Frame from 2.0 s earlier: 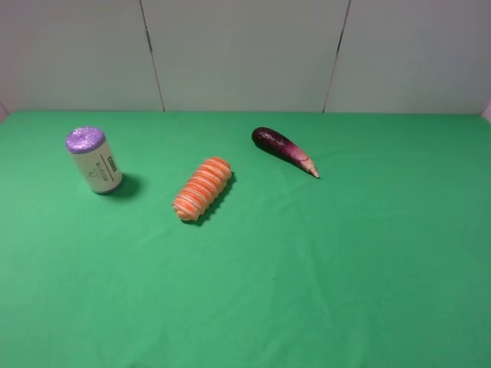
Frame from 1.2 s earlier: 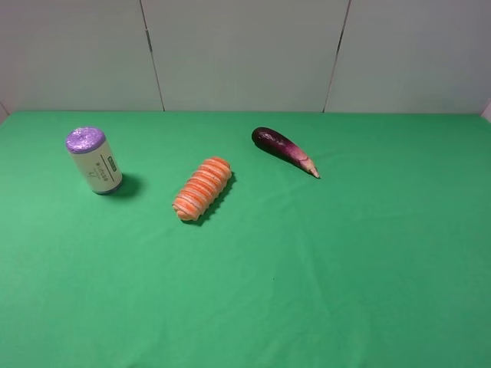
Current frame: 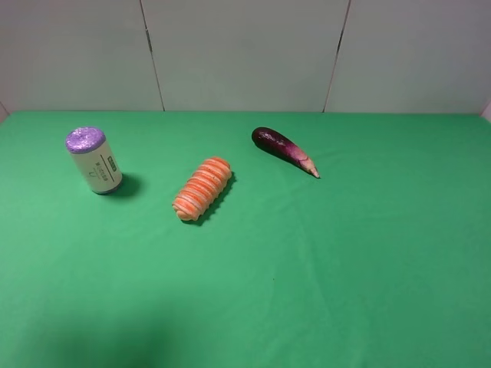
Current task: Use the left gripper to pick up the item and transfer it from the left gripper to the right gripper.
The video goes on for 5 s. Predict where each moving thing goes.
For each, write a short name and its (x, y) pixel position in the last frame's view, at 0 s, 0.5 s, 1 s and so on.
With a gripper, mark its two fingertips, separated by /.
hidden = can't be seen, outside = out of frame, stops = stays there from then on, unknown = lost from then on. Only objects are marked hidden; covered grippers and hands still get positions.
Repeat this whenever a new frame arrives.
purple garbage bag roll with white label: (94, 160) (94, 160) (94, 160) (94, 160) (94, 160) (94, 160) (94, 160) (94, 160) (91, 163) (88, 149) (94, 124)
left gripper: outside (0, 110)/(18, 110) (0, 121)/(54, 122) (32, 133)/(93, 135) (50, 144)/(113, 146) (56, 153)/(117, 156) (62, 157)/(119, 160) (71, 159)/(110, 161) (69, 161)/(108, 162) (64, 145)/(105, 147) (67, 120)/(111, 121)

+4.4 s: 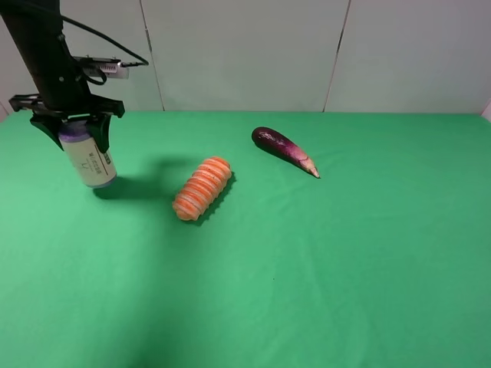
purple garbage bag roll with white label: (87, 154) (93, 129) (99, 104) (139, 96) (198, 98) (230, 92) (251, 99) (264, 108) (279, 105) (294, 102) (311, 81)
left gripper: (64, 150)/(104, 152) (67, 125)/(110, 126) (69, 100)/(115, 100) (109, 89)/(155, 93) (169, 88)/(213, 95) (202, 83)/(245, 86) (224, 89)/(265, 90) (238, 98)/(276, 98) (252, 97)/(290, 95) (266, 97)/(303, 92) (280, 80)/(319, 69)
right gripper: outside outside outside outside outside outside outside outside outside (406, 123)/(456, 159) (374, 100)/(412, 144)

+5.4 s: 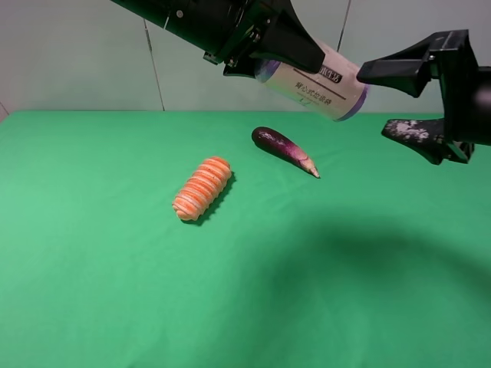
purple garbage bag roll with white label: (313, 79) (308, 74) (307, 71) (306, 67) (314, 66) (324, 64) (335, 63) (340, 65) (339, 69) (336, 74) (334, 75)
left gripper: (282, 78)/(321, 67) (279, 72)/(318, 64) (277, 69)/(316, 61) (274, 66)/(313, 57) (282, 66)/(321, 56) (293, 66)/(332, 56) (303, 67)/(344, 55) (309, 69)/(352, 57) (307, 68)/(361, 51) (304, 67)/(369, 43) (296, 63)/(362, 35)
right gripper: (357, 75)/(383, 130) (342, 74)/(360, 131) (336, 79)/(355, 113) (330, 83)/(350, 96) (328, 91)/(354, 84) (328, 100)/(360, 73) (327, 109)/(367, 63) (331, 106)/(364, 68) (331, 107)/(363, 71) (331, 111)/(362, 73) (331, 112)/(362, 74)

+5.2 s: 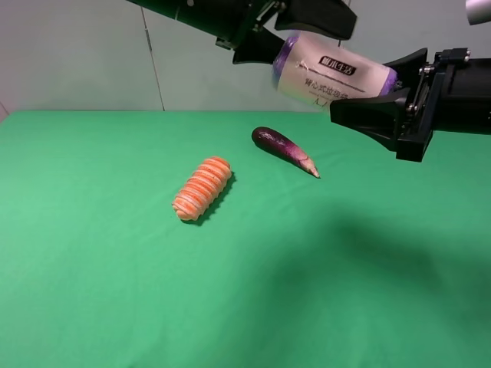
purple garbage bag roll with white label: (333, 74) (331, 90) (331, 92) (331, 94) (331, 96) (332, 97) (333, 100) (334, 100) (337, 102) (336, 112) (360, 126)
left gripper: (290, 60)/(352, 31) (246, 72)/(293, 48) (171, 70)/(215, 62) (98, 92)/(144, 96) (65, 117)/(112, 123) outside outside outside outside outside outside
right gripper: (331, 112)/(362, 74) (331, 113)/(362, 74) (331, 114)/(362, 75) (331, 116)/(361, 77) (331, 118)/(361, 79) (331, 119)/(362, 81) (332, 121)/(362, 83) (333, 120)/(363, 85) (335, 122)/(364, 89) (335, 130)/(363, 100) (356, 140)/(381, 114)

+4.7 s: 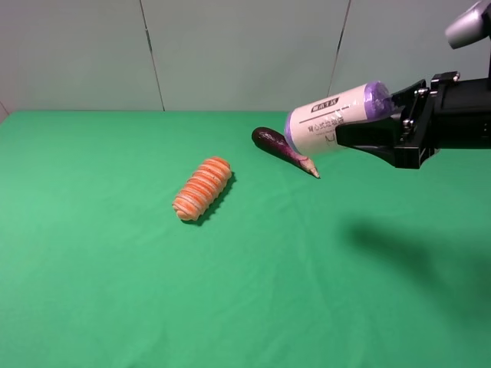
purple garbage bag roll with white label: (339, 119) (372, 130) (402, 143) (389, 174) (374, 192) (367, 202) stops
right gripper: (336, 136)/(364, 107) (367, 142)/(390, 117) (394, 151)/(413, 129) (382, 183)/(399, 159) (364, 200)/(383, 176) (356, 210)/(376, 184) (350, 209)/(374, 181) (362, 201)/(385, 172) (390, 186)/(409, 159) (426, 181)/(449, 151) outside

